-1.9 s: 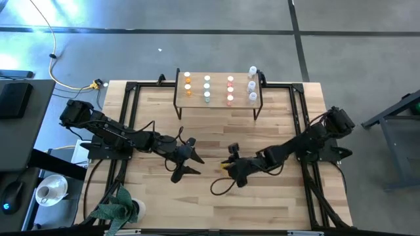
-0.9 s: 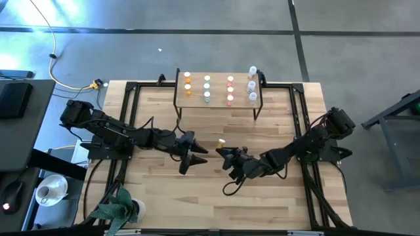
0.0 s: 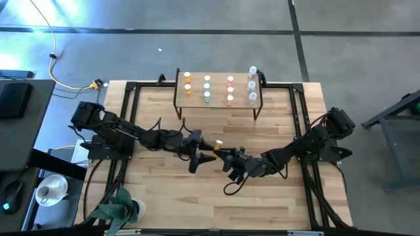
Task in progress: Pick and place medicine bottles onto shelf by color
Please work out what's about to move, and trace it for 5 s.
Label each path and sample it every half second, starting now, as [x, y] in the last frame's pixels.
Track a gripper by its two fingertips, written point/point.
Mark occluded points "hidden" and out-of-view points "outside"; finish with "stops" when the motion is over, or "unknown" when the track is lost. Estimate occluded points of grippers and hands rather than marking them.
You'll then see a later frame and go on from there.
robot's left gripper: [216, 151]/[216, 159] [218, 150]/[217, 158] [218, 151]/[218, 157] [217, 152]/[217, 156] [217, 153]/[217, 156] [217, 154]/[217, 156] [215, 149]/[215, 151] stops

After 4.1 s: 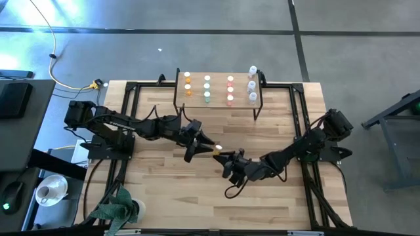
yellow medicine bottle with white cap: [217, 152] [214, 151] [212, 151] [212, 151] [212, 151] [212, 151] [212, 149] [212, 151] [212, 156] [211, 160] [212, 160]
robot's left gripper: [214, 144]/[213, 150] [215, 145]/[214, 151] [215, 146]/[214, 152] [216, 148]/[215, 151] [216, 149]/[215, 152] [216, 149]/[215, 152] [216, 144]/[216, 147] [215, 151]/[214, 154] [214, 160]/[213, 163] stops
robot's right gripper: [215, 154]/[214, 155] [212, 152]/[210, 154] [210, 154]/[209, 155] [210, 154]/[209, 155] [210, 156]/[209, 157] [211, 155]/[208, 157] [213, 166]/[210, 166] [212, 170]/[212, 161] [211, 170]/[213, 161] [209, 166]/[212, 157] [208, 162]/[209, 158]

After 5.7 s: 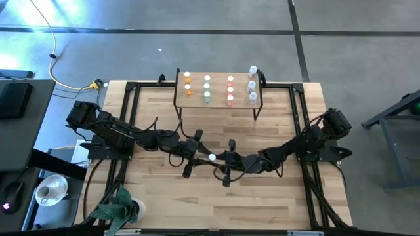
yellow medicine bottle with white cap: [212, 160] [212, 160] [213, 161] [213, 160] [213, 159] [213, 158] [211, 158] [204, 151] [196, 134] [191, 116] [189, 106]
robot's left gripper: [215, 157]/[214, 163] [215, 157]/[213, 165] [214, 157]/[213, 164] [214, 158]/[213, 163] [214, 159]/[213, 163] [214, 159]/[213, 163] [212, 159]/[211, 163] [206, 151]/[205, 155] [197, 135]/[199, 139] [189, 111]/[192, 113] [188, 103]/[191, 105]

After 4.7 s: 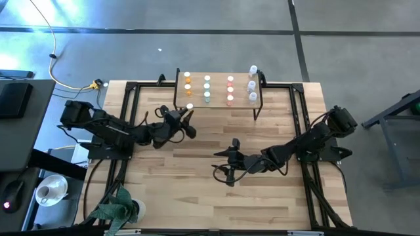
yellow medicine bottle with white cap: [190, 109] [188, 104] [187, 101] stops
robot's left gripper: [190, 108]/[193, 110] [188, 102]/[191, 103] [186, 99]/[189, 100] [187, 98]/[190, 100] [187, 99]/[191, 100] [185, 98]/[191, 101] [185, 99]/[192, 102] [184, 102]/[192, 105] [188, 110]/[195, 115] [199, 143]/[202, 151] [194, 159]/[191, 168]
robot's right gripper: [212, 165]/[214, 155] [212, 165]/[214, 155] [212, 165]/[214, 155] [212, 165]/[214, 155] [212, 165]/[214, 155] [212, 166]/[214, 156] [212, 167]/[213, 157] [212, 167]/[213, 157] [212, 168]/[213, 158] [215, 172]/[215, 161] [233, 165]/[232, 153]

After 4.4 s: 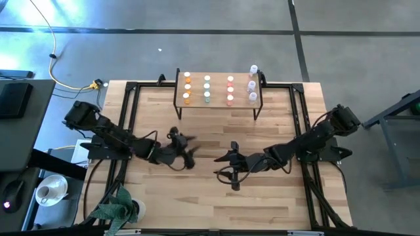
robot's left gripper: [196, 135]/[201, 142] [197, 159]/[195, 168] [180, 156]/[177, 165] [169, 151]/[166, 159] [169, 136]/[169, 144] [170, 131]/[171, 138] [170, 128]/[171, 136] [169, 123]/[171, 131] stops
robot's right gripper: [213, 172]/[214, 162] [229, 169]/[227, 157] [247, 153]/[248, 142] [249, 148]/[251, 138] [253, 127]/[257, 119] [258, 116]/[263, 110] [258, 116]/[264, 110] [258, 120]/[262, 113] [266, 118]/[269, 112] stops

